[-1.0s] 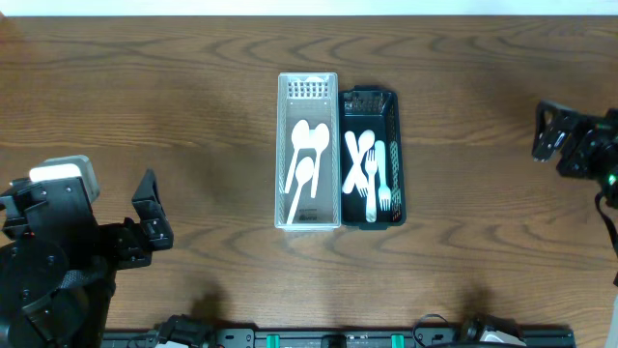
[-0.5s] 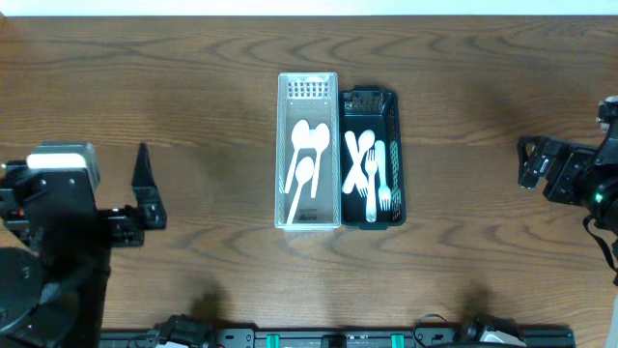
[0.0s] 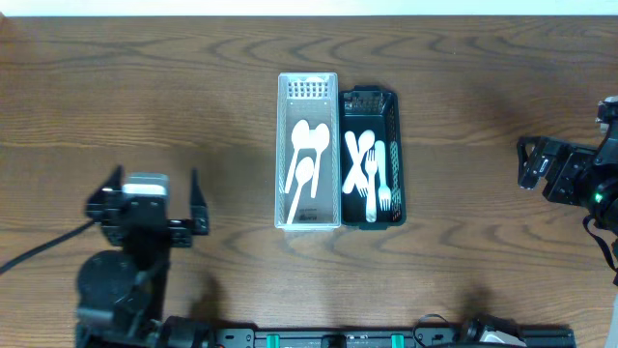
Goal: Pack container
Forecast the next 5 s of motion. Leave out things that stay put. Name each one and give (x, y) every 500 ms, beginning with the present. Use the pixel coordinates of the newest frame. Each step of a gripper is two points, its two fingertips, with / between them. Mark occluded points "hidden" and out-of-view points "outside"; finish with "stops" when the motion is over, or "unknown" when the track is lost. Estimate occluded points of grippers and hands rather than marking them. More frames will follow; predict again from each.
robot's left gripper: (129, 168)/(196, 172) (163, 196)/(220, 202) (163, 207)/(218, 212) (163, 212)/(216, 216) (169, 215)/(220, 220) (168, 199)/(221, 203) stops
robot's right gripper: (520, 141)/(581, 152) (520, 141)/(581, 152) (519, 141)/(580, 152) (520, 141)/(580, 152) (520, 141)/(580, 152) (520, 141)/(580, 152) (519, 141)/(580, 152) (520, 141)/(580, 152) (478, 185)/(546, 174) (442, 220)/(495, 211) (432, 227)/(481, 219)

